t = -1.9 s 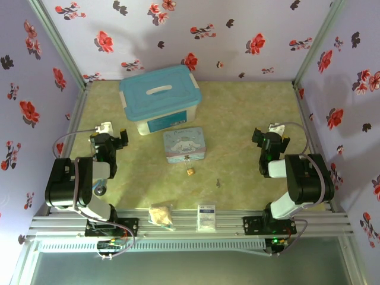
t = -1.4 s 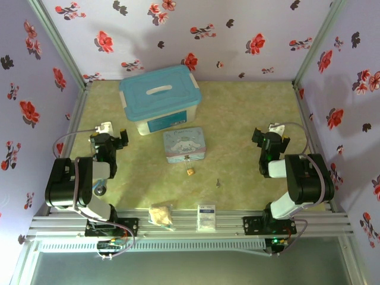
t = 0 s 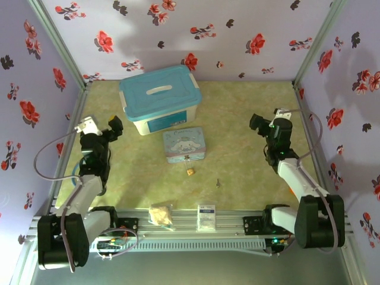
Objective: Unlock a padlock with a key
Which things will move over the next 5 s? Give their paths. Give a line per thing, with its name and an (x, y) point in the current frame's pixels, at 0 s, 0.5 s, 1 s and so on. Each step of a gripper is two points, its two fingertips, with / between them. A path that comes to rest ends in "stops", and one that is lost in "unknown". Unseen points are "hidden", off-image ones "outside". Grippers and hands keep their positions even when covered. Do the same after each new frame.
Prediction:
small metal key: (218, 183) (218, 183) hidden hidden hidden hidden hidden hidden hidden hidden (213, 175)
robot's left gripper: (91, 124)/(111, 115) (135, 136)/(152, 131) (154, 152)/(170, 148) (166, 158)/(183, 155) (167, 157)/(183, 153) (168, 156)/(183, 152) (168, 159)/(183, 155) (168, 158)/(183, 154) (167, 158)/(182, 154) (165, 158)/(181, 154) (177, 156)/(191, 154)
robot's right gripper: (258, 116)/(278, 123) (224, 151)/(240, 152) (217, 177)/(227, 176) (214, 183)/(222, 182) (217, 184)/(221, 183) (217, 185)/(217, 185) (223, 184)/(223, 184) (223, 187)/(230, 186) (224, 187)/(229, 186) (221, 182)/(221, 182) (216, 176)/(216, 176)

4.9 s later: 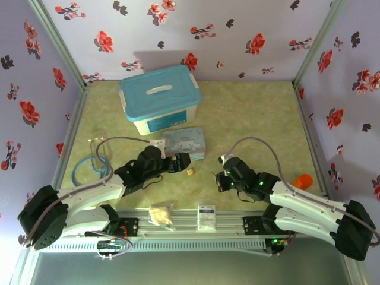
small metal key: (214, 175) (209, 172) (206, 169) (203, 166) (198, 162) (199, 160) (200, 156) (202, 149) (202, 147) stops
robot's left gripper: (173, 156)/(189, 154) (196, 162)/(207, 160) (204, 159)/(205, 158) (192, 165)/(198, 157) (199, 157)/(198, 149) (200, 153)/(200, 153) (201, 147)/(201, 147) (196, 140)/(196, 140) (197, 133)/(197, 133) (200, 132)/(200, 132) (201, 132)/(201, 132)
robot's right gripper: (217, 177)/(217, 177) (210, 170)/(210, 170) (207, 166)/(207, 166) (206, 164)/(206, 164) (198, 161)/(198, 161) (201, 161)/(201, 161) (201, 151)/(216, 147) (203, 148)/(206, 145) (203, 146)/(204, 143) (199, 147)/(200, 145) (200, 146)/(200, 145)

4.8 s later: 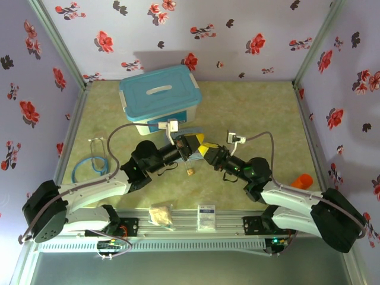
brass padlock: (190, 170) (190, 170) (190, 170) (190, 170) hidden hidden hidden hidden hidden (191, 164) (191, 162)
small metal key: (202, 144) (204, 146) (206, 148) (208, 152) (210, 158) (210, 159) (209, 164) (204, 171) (200, 174) (199, 173) (198, 171)
robot's left gripper: (201, 132)/(201, 132) (201, 132)/(201, 132) (188, 130)/(195, 130) (181, 154)/(193, 152) (183, 164)/(193, 164) (187, 166)/(195, 166) (192, 165)/(194, 165) (189, 165)/(191, 165) (190, 164)/(192, 163) (193, 162)/(194, 161) (193, 161)/(194, 160)
robot's right gripper: (200, 146)/(200, 145) (201, 145)/(201, 145) (206, 149)/(206, 149) (211, 157)/(211, 157) (213, 160)/(213, 160) (214, 163)/(214, 163) (213, 165)/(213, 165) (206, 174)/(206, 174) (202, 176)/(202, 176) (202, 176)/(202, 176) (199, 174)/(199, 174)

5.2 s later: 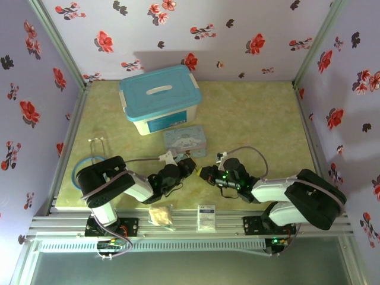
small metal key: (197, 170) (196, 168) (195, 166) (194, 165) (193, 164) (196, 162) (197, 162) (197, 165) (198, 171) (198, 175) (199, 175)
robot's right gripper: (198, 172)/(198, 172) (198, 169)/(198, 169) (197, 168)/(197, 168) (195, 167)/(195, 167) (194, 166)/(194, 166) (197, 163)/(197, 163) (197, 164)/(197, 164) (198, 164)/(200, 166) (202, 167)/(204, 167) (205, 174)/(205, 174) (203, 173)/(205, 173)

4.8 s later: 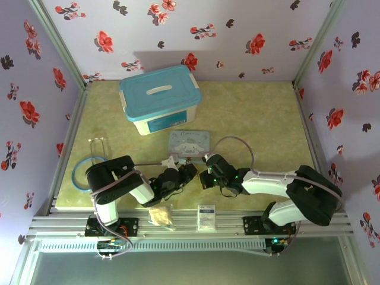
robot's left gripper: (196, 166)/(196, 165) (196, 165)/(197, 164) (196, 165)/(196, 164) (195, 165)/(196, 164) (194, 165)/(195, 164) (191, 164)/(192, 163) (186, 168)/(187, 167) (182, 171)/(184, 170) (179, 171)/(182, 170) (177, 172)/(180, 172) (173, 173)/(178, 174)
robot's right gripper: (201, 177)/(201, 177) (203, 174)/(209, 171) (199, 181)/(205, 174) (197, 175)/(200, 172) (197, 174)/(198, 174) (199, 170)/(207, 165) (205, 164)/(214, 161) stops

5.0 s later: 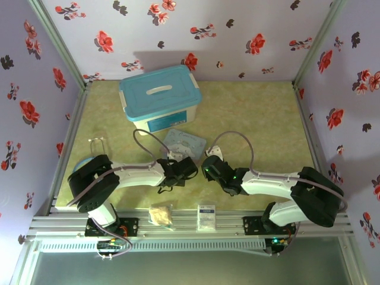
light blue cartoon tin box: (183, 148) (183, 148) (183, 148) (183, 148) (183, 148) (183, 148) (183, 148) (184, 150) (191, 148) (195, 146) (198, 145)
brass padlock: hidden hidden hidden hidden hidden (178, 170) hidden (181, 171) (188, 170) (194, 169) (199, 168)
robot's left gripper: (173, 173)/(178, 174) (174, 175)/(180, 176) (176, 175)/(184, 177) (171, 170)/(188, 172) (151, 168)/(171, 164) (151, 169)/(169, 164) (150, 169)/(169, 164) (150, 169)/(168, 164) (159, 158)/(178, 154) (165, 142)/(181, 141) (174, 142)/(184, 141)
robot's right gripper: (206, 165)/(215, 162) (207, 165)/(215, 163) (207, 165)/(215, 163) (204, 167)/(221, 163) (185, 177)/(197, 174) (176, 174)/(185, 172) (177, 174)/(184, 173) (182, 176)/(185, 176) (190, 173)/(192, 174) (191, 170)/(193, 171) (197, 170)/(199, 171)

